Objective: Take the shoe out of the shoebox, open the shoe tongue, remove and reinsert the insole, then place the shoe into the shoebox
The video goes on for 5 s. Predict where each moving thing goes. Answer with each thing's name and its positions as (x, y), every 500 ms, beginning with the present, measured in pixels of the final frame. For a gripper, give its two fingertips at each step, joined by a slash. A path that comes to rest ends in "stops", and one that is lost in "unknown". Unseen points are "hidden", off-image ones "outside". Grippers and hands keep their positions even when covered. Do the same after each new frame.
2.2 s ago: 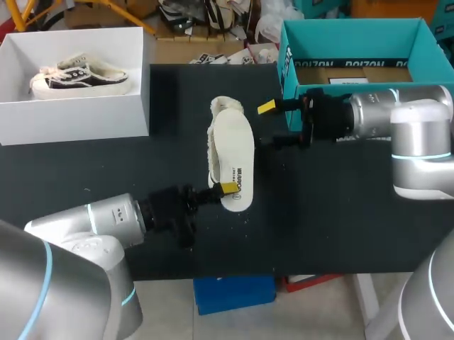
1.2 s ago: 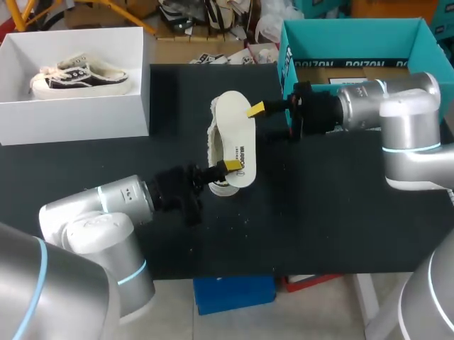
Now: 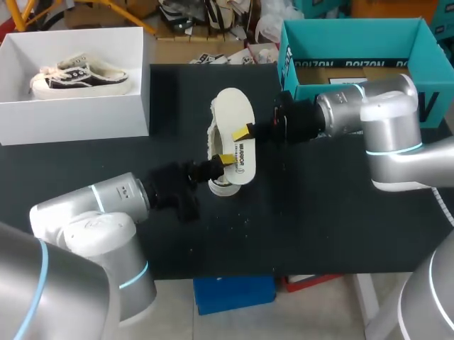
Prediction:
robot's left gripper: (236, 161)/(234, 166) (221, 160)/(205, 177) (220, 153)/(194, 168) (233, 146)/(201, 163) (235, 141)/(197, 158) (236, 144)/(197, 159) (247, 140)/(206, 148) (258, 138)/(216, 144) (260, 126)/(219, 134) (250, 104)/(212, 114) (243, 87)/(206, 96)

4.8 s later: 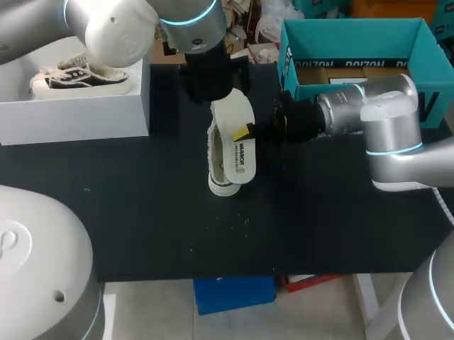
robot's left gripper: (245, 93)/(207, 103) (243, 78)/(206, 88) (247, 83)/(211, 93) (242, 111)/(204, 121) (248, 133)/(208, 144) (241, 134)/(205, 150) (228, 139)/(199, 158) (211, 134)/(196, 161) (202, 136)/(197, 158) (203, 126)/(207, 146) (226, 122)/(226, 131)

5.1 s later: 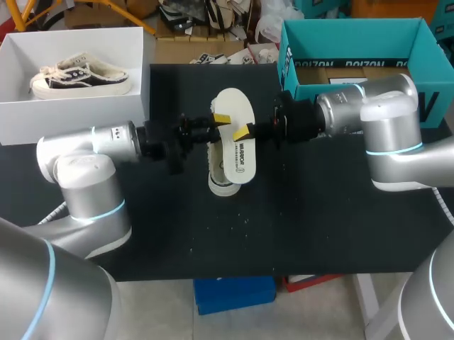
white insole: (236, 135) (236, 135) (227, 146) (218, 157) (210, 169) (204, 180) (202, 186) (203, 189) stops
robot's left gripper: (229, 122)/(230, 131) (237, 122)/(237, 127) (239, 124)/(239, 126) (227, 135)/(227, 137) (212, 158)/(212, 160) (205, 169)/(205, 171) (205, 176)/(205, 178) (207, 176)/(207, 178) stops
robot's right gripper: (231, 139)/(232, 140) (231, 139)/(232, 140) (232, 138)/(232, 140) (240, 133)/(247, 152) (258, 134)/(273, 158) (271, 136)/(290, 161) (262, 143)/(287, 158) (255, 150)/(285, 150) (255, 159)/(289, 152) (266, 181)/(300, 168) (272, 190)/(306, 175)

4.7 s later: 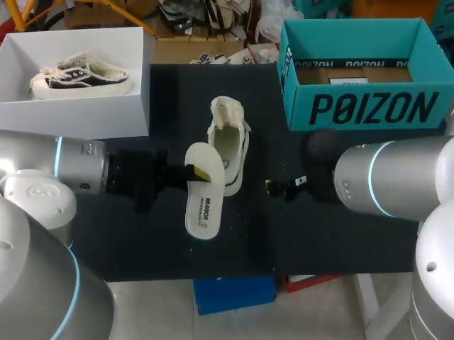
white insole: (204, 191) (203, 193) (201, 196) (188, 188) (184, 186) (192, 183) (197, 181) (204, 180) (210, 178) (216, 172) (222, 166)
robot's left gripper: (208, 179)/(208, 181) (209, 180)/(208, 182) (210, 186)/(210, 188) (198, 181)/(197, 183) (195, 180)/(194, 181) (202, 178)/(200, 180) (205, 175)/(204, 176) (210, 177)/(208, 178) (216, 174)/(215, 175) (225, 166)/(223, 168) (227, 160)/(226, 161)

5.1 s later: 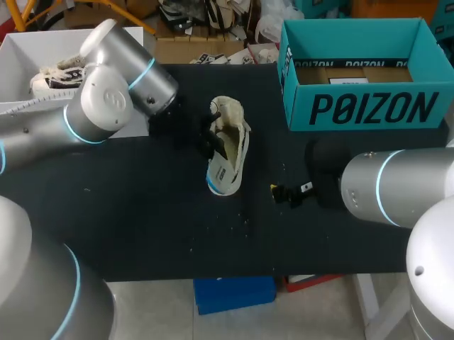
white insole: (223, 164) (221, 166) (221, 166) (222, 166) (224, 162) (225, 157) (225, 157) (227, 154) stops
robot's left gripper: (228, 159)/(226, 160) (230, 158)/(222, 164) (222, 167)/(211, 174) (219, 172)/(217, 173) (220, 167)/(218, 169) (222, 159)/(220, 160) (227, 160)/(215, 169) (221, 169)/(219, 171) (225, 166)/(223, 168) (225, 162)/(223, 164) (230, 162)/(219, 169)

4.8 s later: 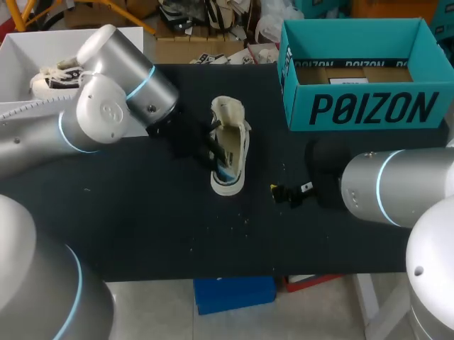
robot's left gripper: (226, 167)/(224, 169) (219, 155)/(197, 168) (211, 171)/(210, 171) (223, 173)/(223, 173) (232, 175)/(232, 175) (223, 146)/(223, 146) (183, 95)/(183, 95) (200, 95)/(200, 95) (227, 109)/(227, 109) (222, 127)/(222, 127) (226, 120)/(226, 120)

